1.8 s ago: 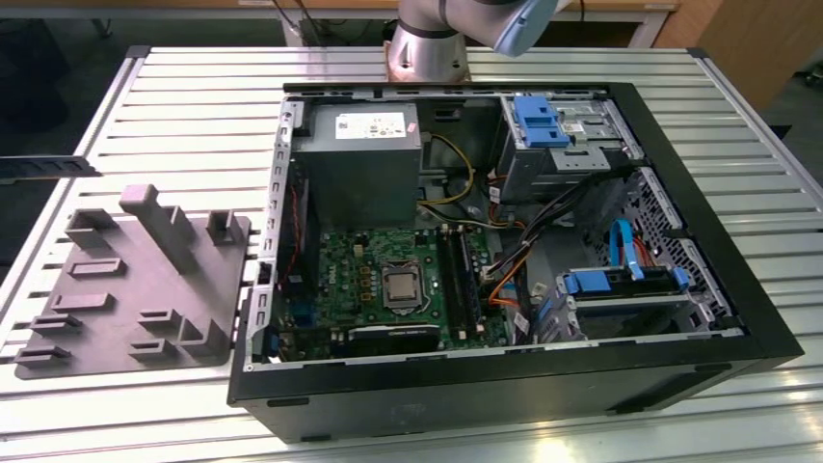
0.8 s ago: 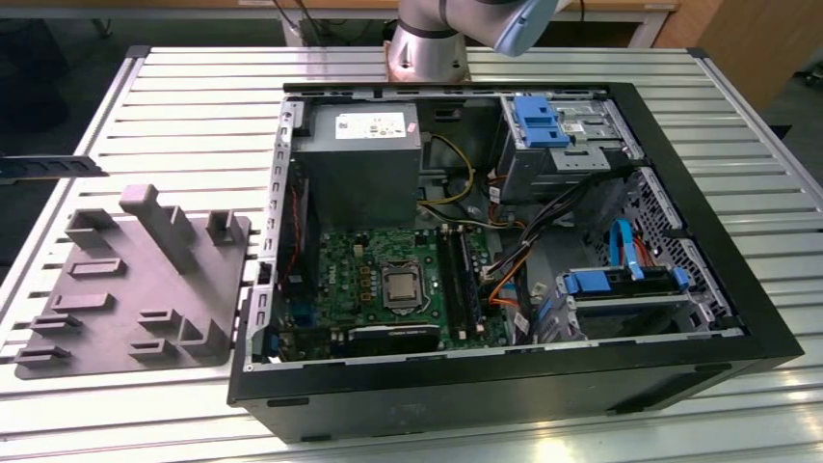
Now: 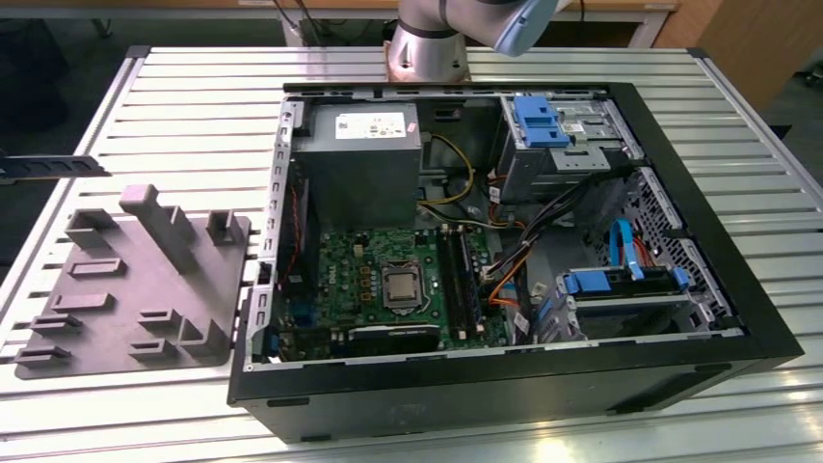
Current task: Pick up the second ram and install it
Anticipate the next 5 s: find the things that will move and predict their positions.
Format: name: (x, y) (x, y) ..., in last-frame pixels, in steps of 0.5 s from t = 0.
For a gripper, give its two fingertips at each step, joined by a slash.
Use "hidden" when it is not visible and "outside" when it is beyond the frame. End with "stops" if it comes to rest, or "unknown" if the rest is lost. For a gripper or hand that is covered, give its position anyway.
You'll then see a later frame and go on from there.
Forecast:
gripper: outside outside outside outside outside outside outside outside stops

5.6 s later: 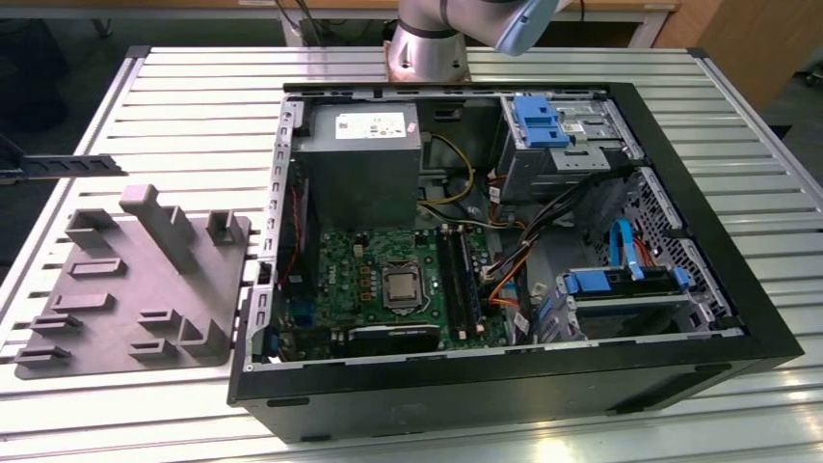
black RAM stick: (39, 167) (43, 167) (48, 167) (53, 167) (57, 167) (60, 167) (63, 166) (66, 166) (69, 166) (73, 166) (77, 166)
gripper: (5, 170)/(4, 172) (11, 169)/(11, 171) (16, 169)/(15, 171) (20, 169)/(19, 171) (27, 169)/(26, 171) (30, 169)/(29, 171) (33, 169)/(32, 171) (36, 169)/(35, 170) (38, 168)/(38, 170) (42, 168)/(42, 170) (48, 168)/(47, 170)

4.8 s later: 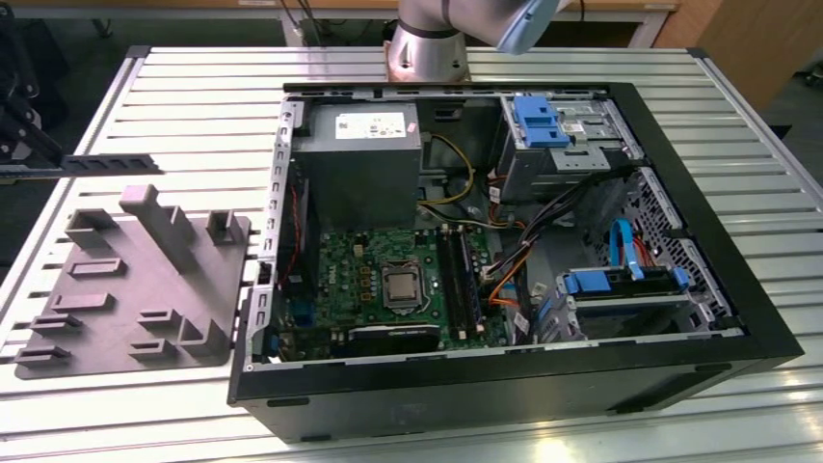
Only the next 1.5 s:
black RAM stick: (75, 166) (83, 166) (97, 166) (112, 166)
gripper: (45, 168)/(45, 170) (55, 168)/(54, 170) (70, 167)/(69, 169) (88, 168)/(87, 170)

